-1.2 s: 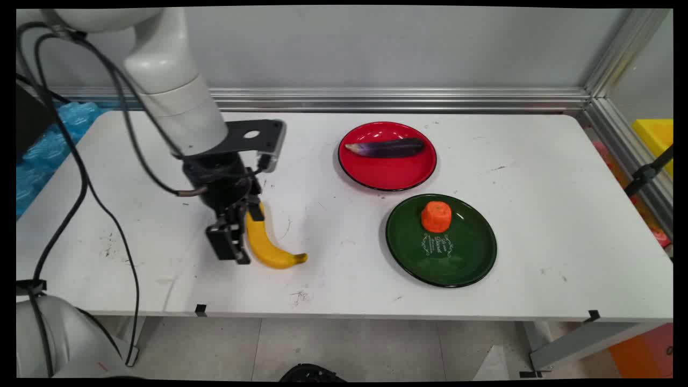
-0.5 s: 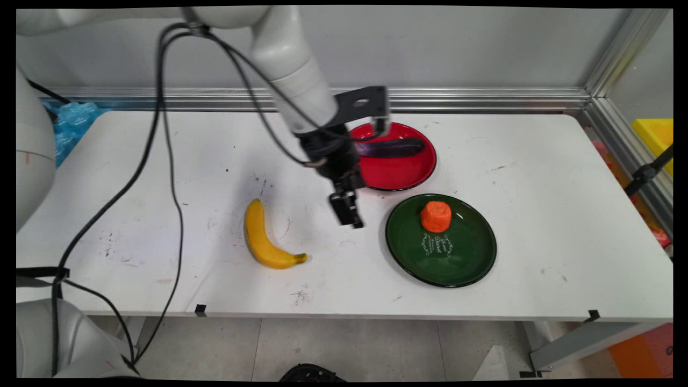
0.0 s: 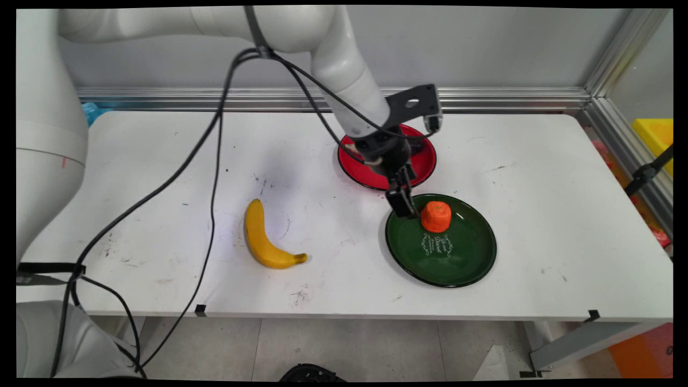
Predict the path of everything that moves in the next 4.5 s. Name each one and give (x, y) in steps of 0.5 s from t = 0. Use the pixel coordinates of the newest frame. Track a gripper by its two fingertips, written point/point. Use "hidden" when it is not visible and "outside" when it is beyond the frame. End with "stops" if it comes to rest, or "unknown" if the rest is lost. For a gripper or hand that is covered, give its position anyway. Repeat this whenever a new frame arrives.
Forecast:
orange carrot chunk: (435, 217) (435, 217) (435, 217) (437, 217) (437, 213) (432, 190) (428, 166) (414, 153) (398, 157) (389, 166)
robot gripper: (412, 216)/(410, 178) (430, 224)/(428, 187) (439, 228)/(436, 191) (441, 227)/(439, 199) (442, 223)/(440, 203) (438, 199)/(436, 180) (433, 176)/(431, 157) (420, 163)/(419, 144) (402, 168)/(402, 148) (395, 175)/(395, 150)

